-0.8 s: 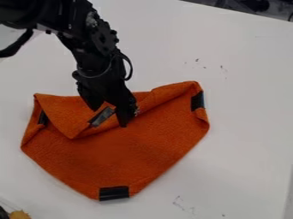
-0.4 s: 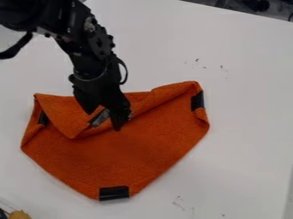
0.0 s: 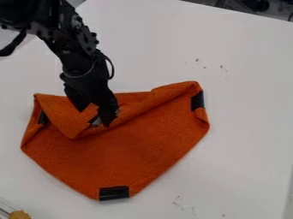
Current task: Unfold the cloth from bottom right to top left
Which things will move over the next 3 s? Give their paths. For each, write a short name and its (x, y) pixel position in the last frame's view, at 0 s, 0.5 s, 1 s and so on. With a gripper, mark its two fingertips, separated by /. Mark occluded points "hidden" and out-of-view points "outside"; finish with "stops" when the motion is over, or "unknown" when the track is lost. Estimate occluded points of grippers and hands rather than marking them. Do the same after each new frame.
orange cloth with black tape: (114, 135) (114, 135) (114, 135) (114, 134) (115, 127) (110, 119) (109, 117)
black robot gripper: (106, 126)/(81, 112) (103, 125)/(85, 114) (100, 124)/(89, 117) (98, 119)/(93, 115) (103, 76)/(98, 73) (100, 59)/(95, 55) (103, 56)/(98, 52)

